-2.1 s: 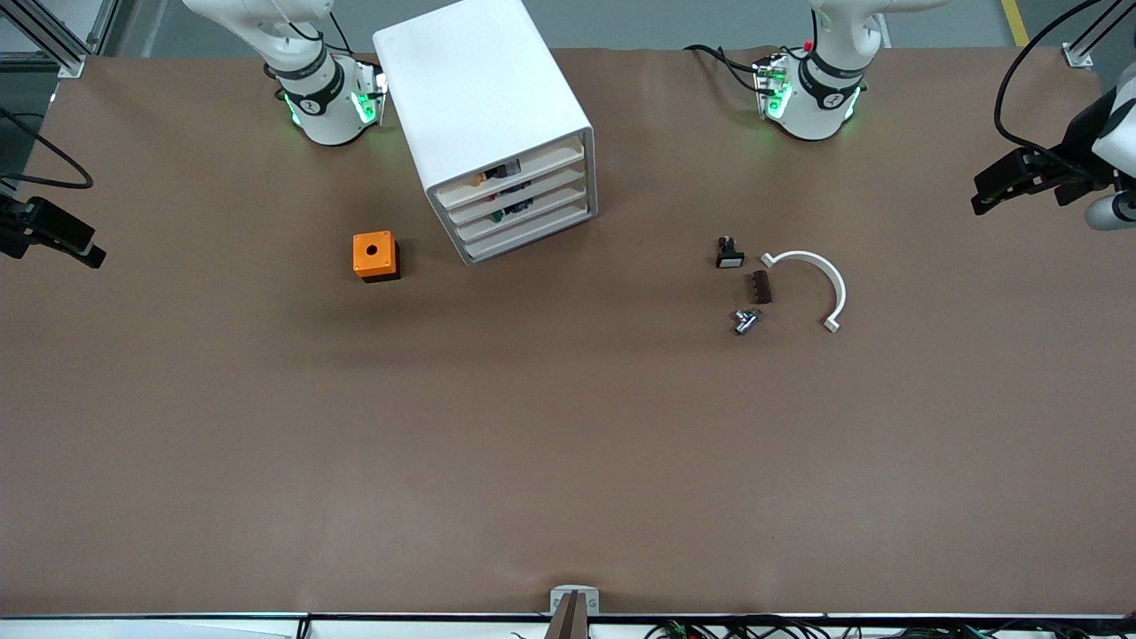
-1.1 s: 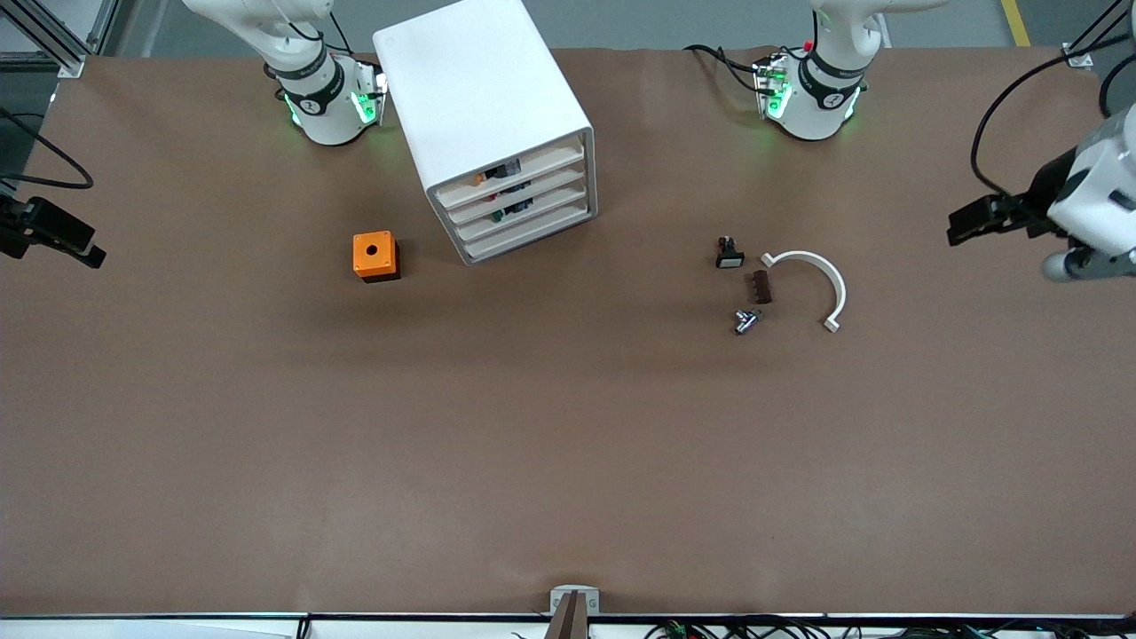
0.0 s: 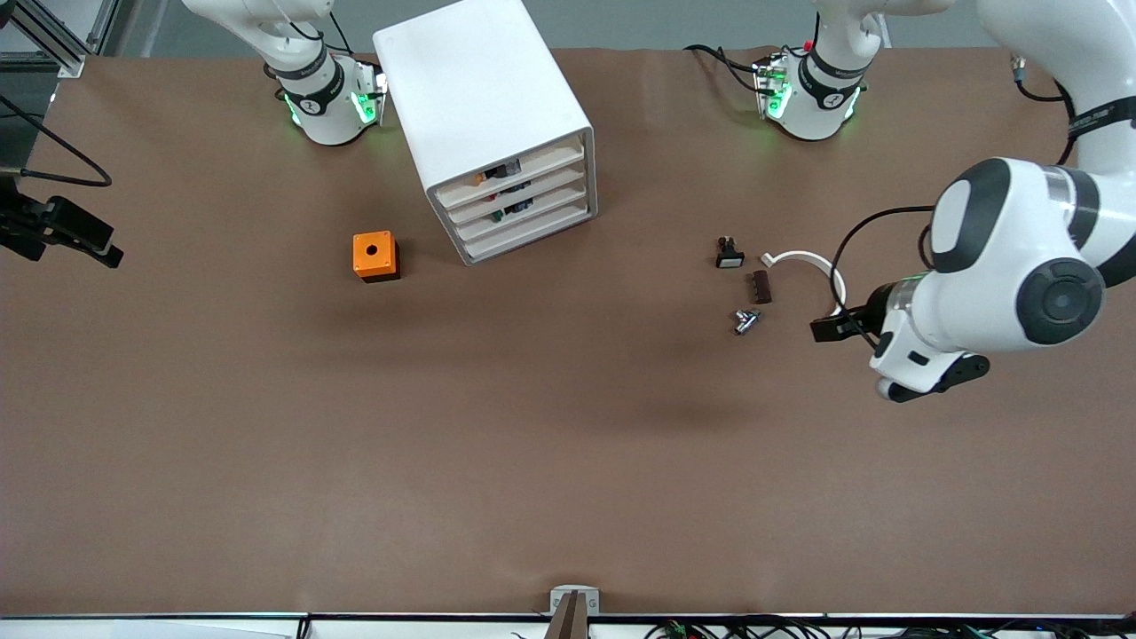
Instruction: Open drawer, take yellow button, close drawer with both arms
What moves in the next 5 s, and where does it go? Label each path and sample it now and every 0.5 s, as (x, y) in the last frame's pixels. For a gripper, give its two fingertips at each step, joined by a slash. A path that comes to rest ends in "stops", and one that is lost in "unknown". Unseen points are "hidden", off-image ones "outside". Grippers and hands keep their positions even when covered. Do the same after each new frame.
white drawer: (486, 114) (486, 114) (486, 114) (486, 114) (486, 114) (486, 114) (486, 114) (504, 154) (514, 177) (521, 194) (527, 208)
yellow button with black body: (495, 174) (495, 174) (495, 174) (495, 174) (495, 174) (495, 174) (495, 174) (513, 203) (521, 223) (528, 240) (531, 256)
robot's left gripper: (816, 326)/(871, 307) (712, 324)/(756, 289) (638, 302)/(659, 252) (609, 253)/(614, 202) (587, 224)/(584, 183) (557, 192)/(551, 161) (545, 172)/(541, 156) (556, 188)/(555, 183) (590, 241)/(589, 235) (600, 267)/(599, 232) (669, 314)/(670, 265)
robot's right gripper: (44, 254)/(117, 261) (59, 258)/(129, 265) (108, 240)/(175, 251) (229, 227)/(285, 254) (347, 234)/(392, 273) (399, 233)/(436, 278) (432, 233)/(463, 280) (441, 234)/(470, 282) (468, 235)/(496, 283) (519, 235)/(546, 280) (532, 228)/(558, 270)

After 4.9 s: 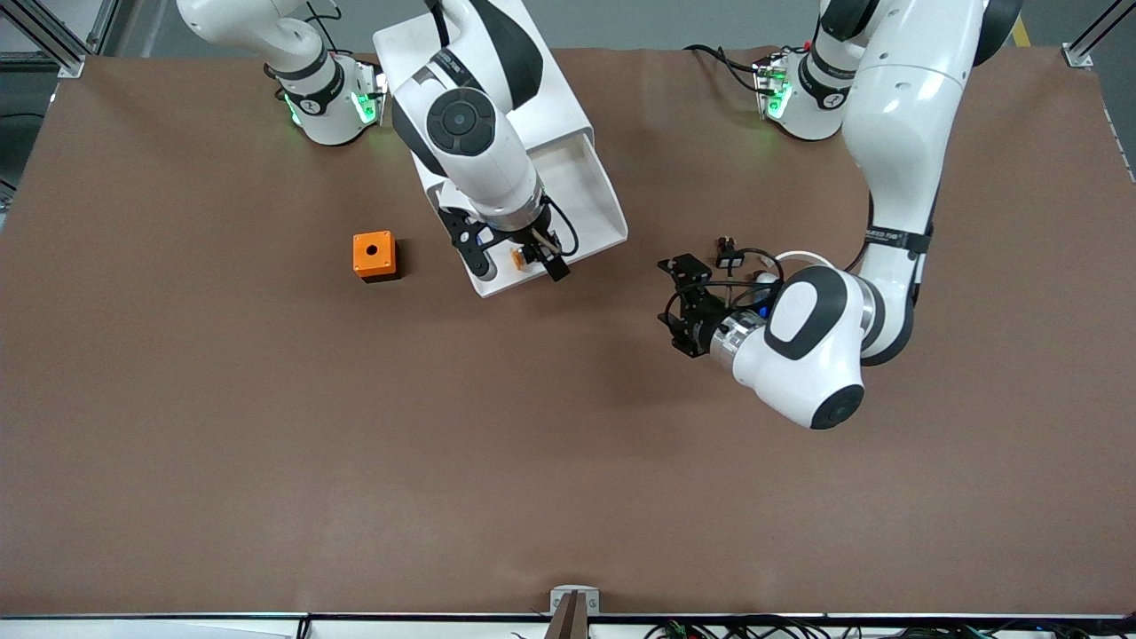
white drawer: (527, 208) (527, 208) (527, 208) (527, 208) (527, 208) (527, 208) (527, 208) (526, 204) (511, 173) (497, 139) (491, 123)
yellow button with black body: (533, 254) (522, 265) (486, 284) (364, 328) (278, 372) (249, 405) (255, 412) stops
robot's left gripper: (658, 311)/(658, 263) (727, 325)/(746, 272) (763, 327)/(806, 284) (770, 338)/(822, 306) (778, 333)/(835, 307) (737, 340)/(794, 322) (676, 325)/(730, 314) (595, 301)/(644, 283) (544, 257)/(591, 237) (522, 215)/(568, 196) (512, 198)/(558, 180)
robot's right gripper: (531, 228)/(558, 270) (538, 245)/(549, 263) (502, 266)/(511, 282) (388, 302)/(403, 314) (254, 365)/(271, 371) (240, 403)/(256, 405) (246, 407)/(261, 408) (238, 407)/(270, 409) (206, 409)/(253, 410) (161, 374)/(216, 372) (119, 302)/(180, 305)

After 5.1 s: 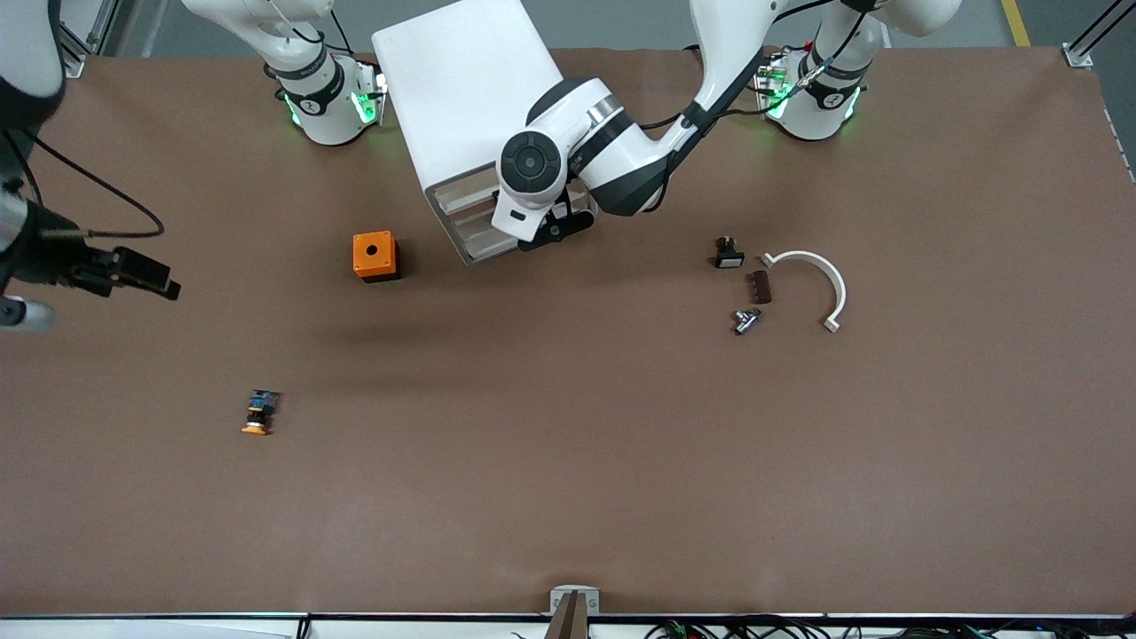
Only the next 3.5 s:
robot's left gripper: (512, 198)/(558, 179) (516, 191)/(561, 173) (550, 248)/(594, 223) (664, 340)/(708, 306) (811, 373)/(860, 337) (921, 344)/(984, 321) (940, 301)/(1011, 284) (963, 238)/(1036, 227)
robot's right gripper: (113, 290)/(175, 293) (108, 231)/(171, 240) stops

